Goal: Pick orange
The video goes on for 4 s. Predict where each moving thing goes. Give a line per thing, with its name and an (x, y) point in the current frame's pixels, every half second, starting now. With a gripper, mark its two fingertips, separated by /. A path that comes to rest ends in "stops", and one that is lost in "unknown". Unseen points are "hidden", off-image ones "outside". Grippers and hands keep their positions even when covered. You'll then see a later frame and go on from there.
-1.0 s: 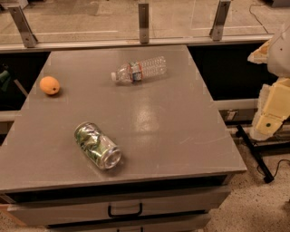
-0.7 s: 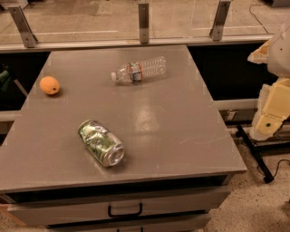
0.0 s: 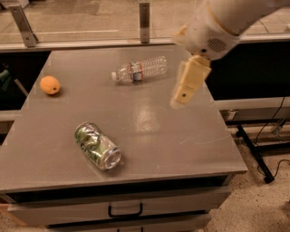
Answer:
robot gripper: (176, 106)/(174, 40) (135, 92)/(135, 24) (107, 89)/(113, 25) (86, 92)/(98, 36) (68, 97)/(82, 48) (50, 102)/(66, 60) (43, 101)/(57, 70) (43, 96)/(53, 75) (45, 90)/(54, 72)

